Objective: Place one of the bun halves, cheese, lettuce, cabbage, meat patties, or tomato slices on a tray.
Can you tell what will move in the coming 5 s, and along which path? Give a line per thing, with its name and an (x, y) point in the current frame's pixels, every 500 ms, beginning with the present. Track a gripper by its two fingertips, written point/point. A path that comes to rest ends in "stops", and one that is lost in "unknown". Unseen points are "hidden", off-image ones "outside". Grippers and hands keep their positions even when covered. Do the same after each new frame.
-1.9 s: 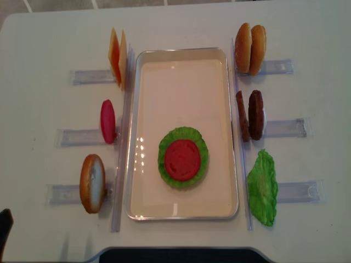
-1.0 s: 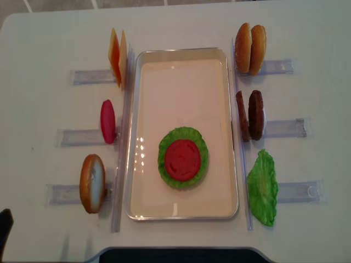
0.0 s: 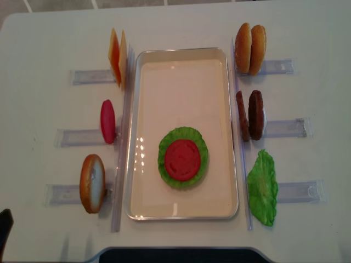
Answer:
left gripper: (8, 210)/(0, 212) (7, 210)/(0, 212) (6, 210)/(0, 212) (5, 210)/(0, 211) (3, 209)/(0, 211) (0, 209)/(0, 211) outside outside outside outside outside
right gripper: outside outside outside (340, 83)/(350, 88) (312, 80)/(344, 85) (266, 89)/(297, 94) (232, 103)/(263, 105) (220, 117)/(250, 116) (220, 113)/(248, 112) (223, 115)/(250, 112) (226, 117)/(251, 113)

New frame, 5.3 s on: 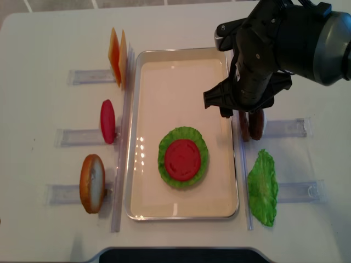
thin brown meat patty: (242, 116) (242, 116) (242, 118) (243, 115) (237, 110) (217, 116) (184, 134) (171, 145) (174, 155) (175, 158) (177, 158)
right gripper: (227, 118)/(252, 114) (227, 124)/(250, 120) (235, 123)/(245, 121) (238, 119)/(245, 117) (234, 111)/(242, 110) (216, 112)/(223, 113) (185, 130)/(190, 131) (174, 142)/(179, 144) (176, 151)/(181, 152) (178, 153)/(183, 154) (177, 152)/(188, 155)

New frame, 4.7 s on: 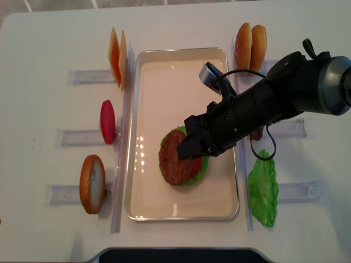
right gripper: (179, 153)/(184, 154) (176, 152)/(192, 156) (179, 126)/(195, 130) (218, 90)/(232, 98) (311, 88)/(327, 96) outside outside outside outside outside outside

